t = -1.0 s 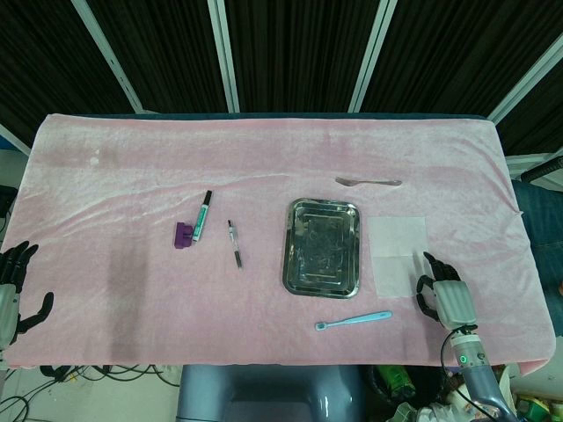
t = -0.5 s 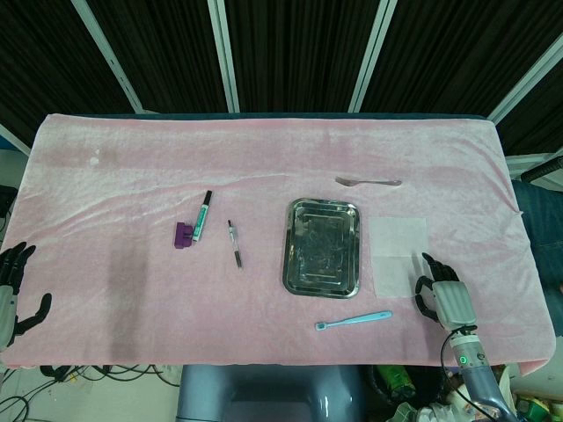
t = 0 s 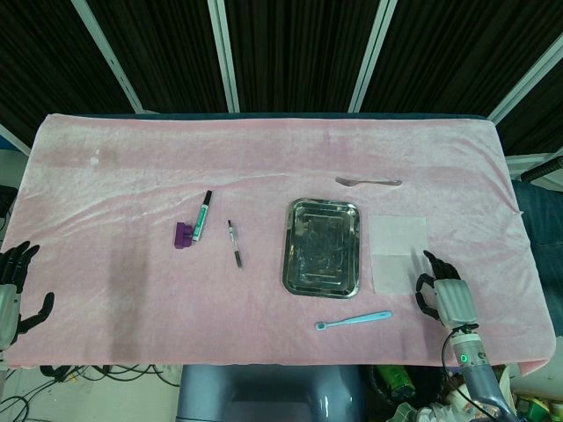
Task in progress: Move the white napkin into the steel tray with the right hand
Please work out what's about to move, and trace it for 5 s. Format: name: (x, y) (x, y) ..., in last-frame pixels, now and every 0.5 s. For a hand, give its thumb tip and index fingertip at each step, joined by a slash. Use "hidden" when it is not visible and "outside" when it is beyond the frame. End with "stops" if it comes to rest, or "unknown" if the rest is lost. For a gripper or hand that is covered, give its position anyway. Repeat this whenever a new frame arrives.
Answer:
white napkin: (401, 254) (393, 249) (364, 247) (327, 248) (322, 250) (322, 247) stops
right robot hand: (419, 292)/(418, 288) (404, 285)/(403, 281) (369, 282)/(369, 278) (342, 282)/(342, 278) (337, 284)/(335, 281) (342, 280)/(341, 277) (342, 282)/(341, 278) (344, 282)/(343, 279) (341, 283)/(340, 279) (339, 286)/(333, 262) (337, 275)/(330, 245)

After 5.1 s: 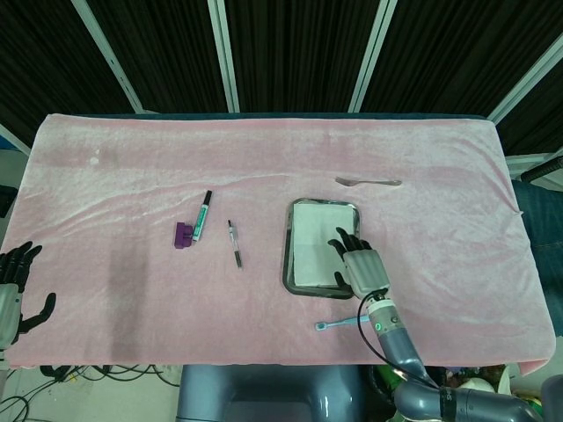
right robot hand: (337, 273)/(329, 242) (329, 258)/(321, 229) (325, 261)/(316, 233) (324, 266)/(313, 239) (325, 267)/(318, 240) (323, 267)/(318, 239) (320, 267)/(315, 239) (318, 267)/(313, 239) (318, 266)/(313, 237) (316, 266)/(311, 236) (349, 252)/(342, 220)

